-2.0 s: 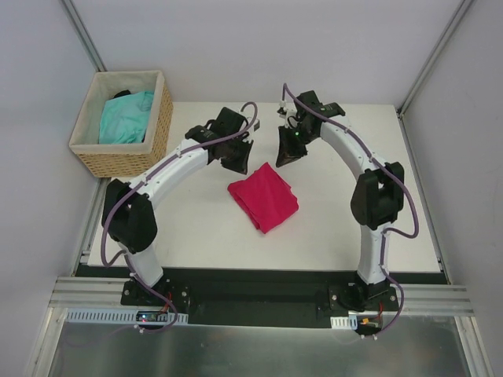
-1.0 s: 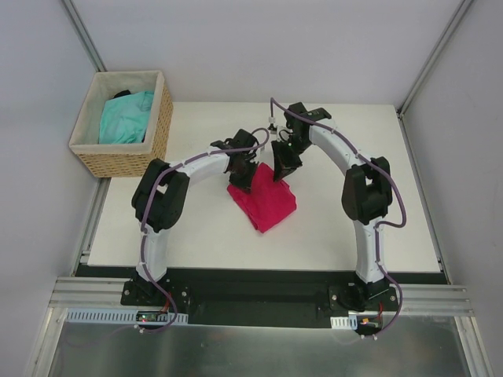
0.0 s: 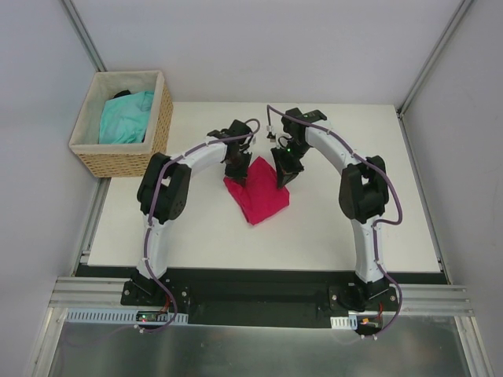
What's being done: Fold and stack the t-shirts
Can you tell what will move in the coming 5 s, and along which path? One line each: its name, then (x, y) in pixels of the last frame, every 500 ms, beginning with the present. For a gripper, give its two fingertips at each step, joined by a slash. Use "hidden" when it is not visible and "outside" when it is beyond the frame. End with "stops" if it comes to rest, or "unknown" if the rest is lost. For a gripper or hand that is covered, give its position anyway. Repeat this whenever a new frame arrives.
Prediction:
folded red t-shirt: (258, 190) (254, 188) (249, 186) (249, 186) (249, 186) (249, 186) (250, 189) (250, 190) stops
robot's left gripper: (243, 184)/(243, 184) (236, 179)/(236, 179) (238, 174)/(238, 174) (237, 170)/(238, 170) (242, 184)/(243, 184) (239, 203)/(240, 203) (238, 212)/(238, 212) (235, 212)/(236, 212) (238, 184)/(239, 184) (255, 199)/(256, 199) (251, 218)/(252, 218)
robot's right gripper: (279, 188)/(279, 188) (281, 206)/(281, 206) (284, 187)/(284, 187) (279, 184)/(279, 184) (281, 188)/(281, 188) (284, 186)/(284, 186) stops

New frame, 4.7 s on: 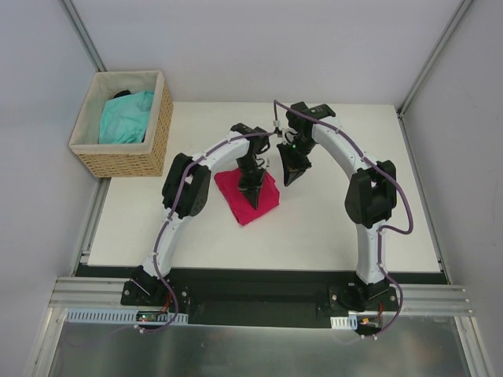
robot's left gripper: (256, 209)/(257, 209) (252, 218)/(252, 218) (252, 214)/(253, 214) (259, 194)/(260, 194) (265, 200)/(266, 200) (273, 204)/(274, 204) (275, 214)/(275, 214) (279, 201)/(280, 201) (257, 172)/(258, 172) (217, 153)/(228, 153) (223, 161)/(232, 161)
robot's right gripper: (286, 185)/(286, 185) (288, 189)/(288, 189) (289, 189)/(289, 189) (287, 186)/(287, 186) (290, 190)/(290, 190) (295, 190)/(295, 190) (299, 189)/(299, 189) (297, 183)/(297, 183) (289, 175)/(289, 175) (270, 184)/(276, 183) (266, 184)/(273, 183)

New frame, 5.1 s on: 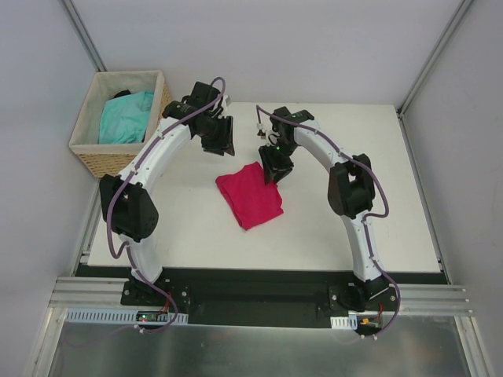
folded red t-shirt: (251, 196) (251, 196) (252, 195) (259, 191) (308, 191) (352, 196) (365, 196) (369, 194) stops
robot's left gripper: (225, 154)/(234, 154) (230, 152)/(236, 152) (219, 151)/(224, 151) (213, 140)/(218, 139) (216, 133)/(221, 132) (215, 128)/(220, 127) (209, 127)/(214, 127) (208, 126)/(213, 125) (212, 130)/(218, 129) (182, 123)/(208, 124) (157, 129)/(188, 128)
robot's right gripper: (267, 184)/(273, 183) (260, 183)/(260, 183) (246, 204)/(246, 204) (254, 204)/(254, 204) (313, 199)/(313, 199) (354, 211)/(354, 211) (372, 199)/(372, 199) (366, 176)/(366, 176) (332, 148)/(336, 150) (320, 108)/(347, 108) (332, 111)/(360, 111)

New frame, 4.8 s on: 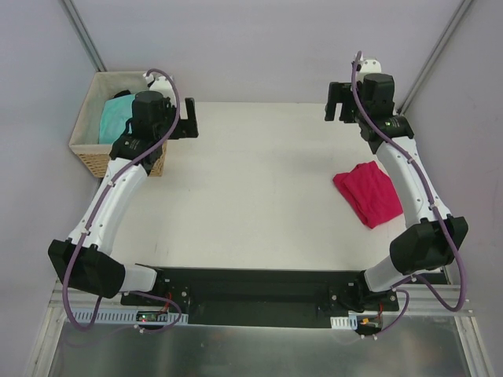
robot's left gripper: (163, 121)/(194, 122) (158, 128)/(188, 127) (155, 130)/(184, 127) (159, 136)/(187, 134) (161, 139)/(188, 137) (165, 123)/(191, 122) (167, 117)/(193, 116) (167, 116)/(193, 116) (162, 115)/(189, 115) stops
robot's right gripper: (328, 107)/(356, 107) (337, 118)/(365, 118) (344, 119)/(371, 122) (351, 129)/(379, 133) (345, 140)/(370, 144) (342, 157)/(350, 158) (333, 168)/(336, 169) (333, 184)/(333, 184) (334, 179)/(334, 179) stops

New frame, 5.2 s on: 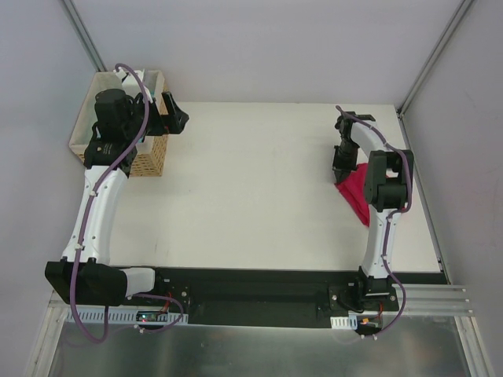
folded red t-shirt: (371, 194) (374, 194) (377, 194) (381, 196) stops
robot's left gripper: (158, 115)/(187, 115) (158, 100)/(186, 99) (159, 100)/(186, 98) (159, 100)/(187, 98) (167, 107)/(192, 104) (166, 128)/(193, 127) (151, 142)/(178, 137) (141, 143)/(170, 139) (138, 157)/(168, 154) (144, 193)/(171, 189) (151, 192)/(177, 190)
robot's right gripper: (339, 183)/(339, 183) (347, 177)/(347, 177) (356, 177)/(356, 177) (358, 176)/(358, 176) (345, 155)/(345, 155) (342, 143)/(360, 147) (351, 137)/(379, 143) (349, 136)/(376, 141) (346, 150)/(373, 153) (339, 189)/(365, 189) (337, 188)/(362, 186)

